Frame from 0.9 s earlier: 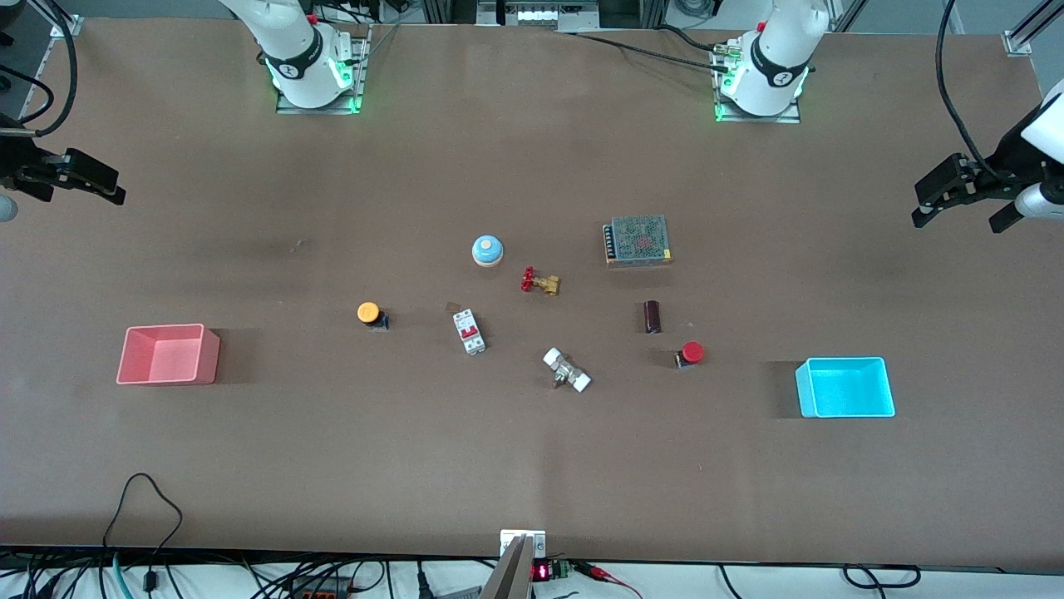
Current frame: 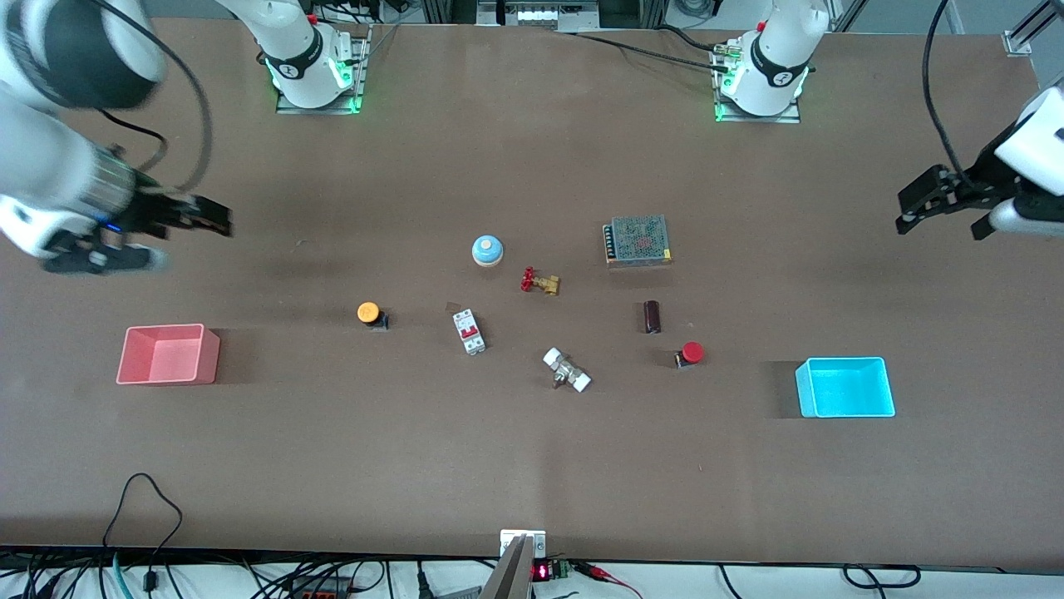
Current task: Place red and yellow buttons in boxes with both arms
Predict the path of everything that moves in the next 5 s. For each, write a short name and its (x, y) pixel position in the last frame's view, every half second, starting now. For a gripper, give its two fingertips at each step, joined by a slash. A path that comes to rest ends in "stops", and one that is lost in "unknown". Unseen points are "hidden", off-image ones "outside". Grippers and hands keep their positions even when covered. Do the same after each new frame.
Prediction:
yellow push button: (372, 314) (372, 314) (372, 314) (372, 314) (372, 314) (372, 314) (372, 314) (372, 314) (367, 320) (260, 344) (174, 346)
red push button: (688, 354) (688, 354) (688, 354) (688, 354) hidden hidden hidden (775, 379) (812, 378) (849, 376) (847, 375)
robot's left gripper: (899, 230)/(969, 236) (811, 296)/(870, 300) (725, 340)/(776, 339) (682, 360)/(729, 355) (667, 358)/(712, 352) (671, 357)/(701, 353) (678, 358)/(697, 355) (729, 379)/(749, 375) (800, 378)/(822, 376) (846, 376)/(868, 377) (831, 376)/(851, 377)
robot's right gripper: (169, 234)/(228, 232) (293, 287)/(345, 279) (323, 306)/(370, 298) (338, 318)/(383, 310) (346, 317)/(391, 309) (348, 315)/(391, 307) (350, 317)/(389, 310) (358, 316)/(382, 312) (355, 320)/(374, 317) (258, 341)/(279, 342) (149, 338)/(171, 339)

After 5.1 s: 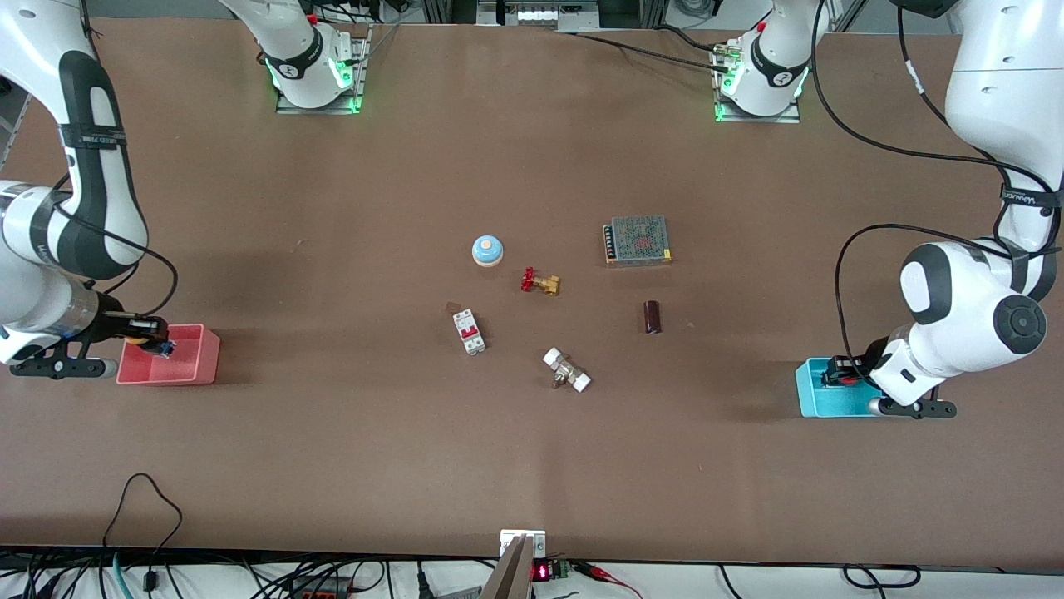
robot's left gripper: (831, 376)/(850, 377) (831, 379)/(860, 380) (844, 393)/(883, 396) (865, 353)/(918, 357) (905, 301)/(972, 304) (930, 253)/(1005, 255) (939, 238)/(1017, 244) (930, 233)/(1005, 238) stops
robot's right gripper: (139, 336)/(161, 336) (143, 339)/(164, 339) (145, 344)/(165, 344) (156, 347)/(176, 347) (163, 348)/(183, 348) (164, 350)/(184, 350) (150, 355)/(191, 354) (115, 354)/(167, 352) (159, 331)/(212, 327) (104, 265)/(161, 262) (58, 231)/(122, 230)

